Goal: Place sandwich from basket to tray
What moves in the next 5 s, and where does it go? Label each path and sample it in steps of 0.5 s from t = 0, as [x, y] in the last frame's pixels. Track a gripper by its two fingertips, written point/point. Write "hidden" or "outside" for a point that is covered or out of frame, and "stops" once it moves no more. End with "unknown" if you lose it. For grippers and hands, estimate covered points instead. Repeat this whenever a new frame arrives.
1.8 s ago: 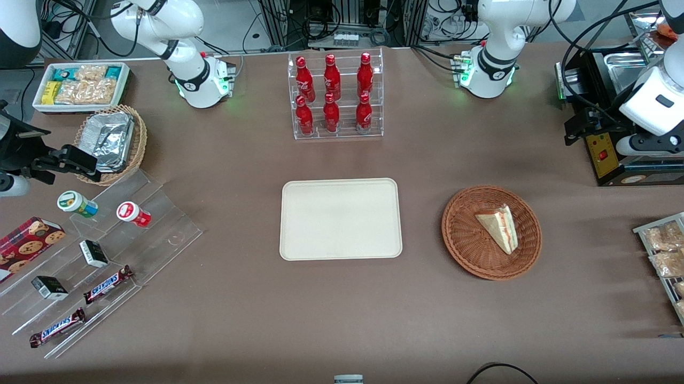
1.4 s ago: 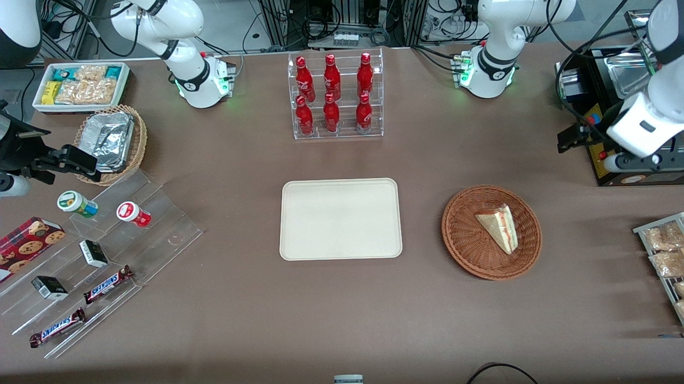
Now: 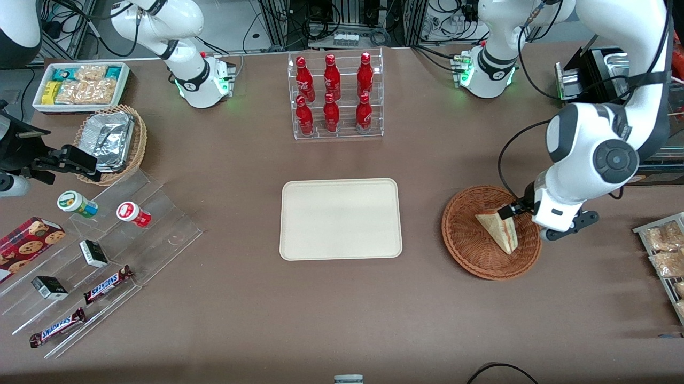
triangular sandwich: [499, 228] [499, 228] [499, 228] [499, 228] [501, 229] [509, 231] [492, 230] [451, 224] [409, 221] [386, 221] [370, 222]
gripper: [504, 215]/[533, 202] [498, 219]/[525, 205] [491, 226]/[515, 212] [490, 221]/[509, 210] [497, 218]/[505, 214] [506, 219]/[511, 217] [498, 214]/[503, 213] [452, 202]/[458, 202] [408, 202]/[413, 202] [383, 203]/[388, 203] [373, 206]/[378, 206]

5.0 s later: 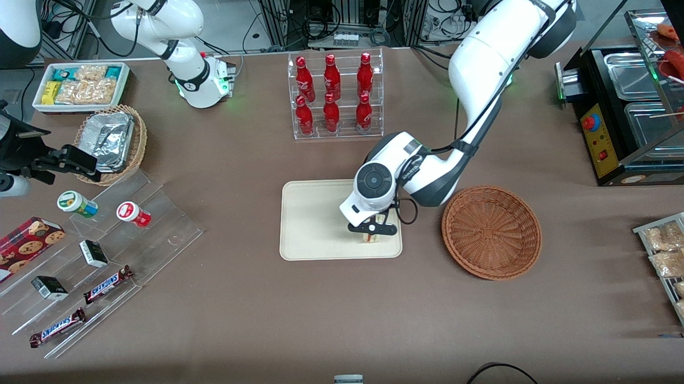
gripper: [374, 206]/[379, 206] [369, 207]/[374, 208] [367, 209]/[374, 209] [351, 208]/[378, 209] [353, 212]/[382, 212] [362, 218]/[392, 215] [382, 233]/[415, 227] [431, 244]/[466, 231] [483, 246]/[517, 230] [524, 225]/[561, 210] [551, 181]/[593, 172]

